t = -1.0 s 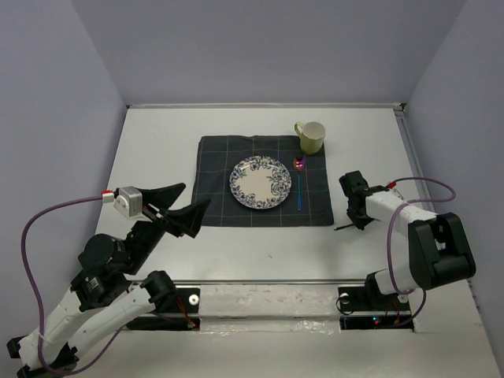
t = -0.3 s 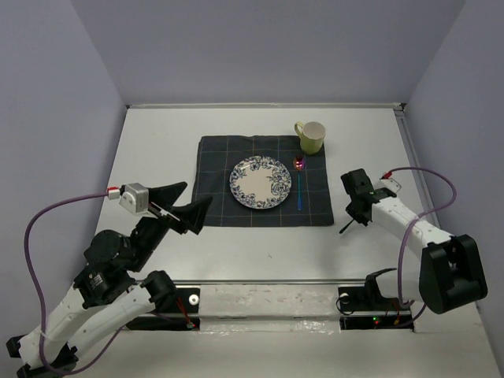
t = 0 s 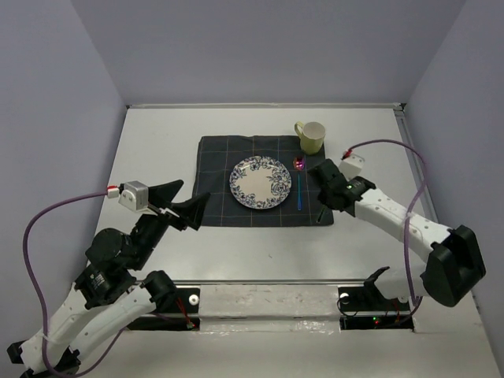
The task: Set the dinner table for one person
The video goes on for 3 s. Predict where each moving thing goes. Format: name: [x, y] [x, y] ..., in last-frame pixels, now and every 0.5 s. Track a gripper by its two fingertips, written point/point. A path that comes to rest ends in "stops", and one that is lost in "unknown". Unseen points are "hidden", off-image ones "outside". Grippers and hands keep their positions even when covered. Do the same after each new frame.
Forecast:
iridescent fork: [329, 197] [244, 182] [220, 180] stops
robot's left gripper: [183, 180]/[209, 191] [177, 178]/[204, 186] [178, 178]/[204, 187] [178, 178]/[204, 187] [176, 178]/[203, 186] [167, 176]/[196, 177] [169, 166]/[197, 165]
robot's right gripper: [331, 195]/[331, 195] [241, 179]/[241, 179] [219, 179]/[219, 179] [220, 184]/[220, 184] [212, 182]/[229, 183] [275, 182]/[296, 178] [326, 198]/[346, 193]

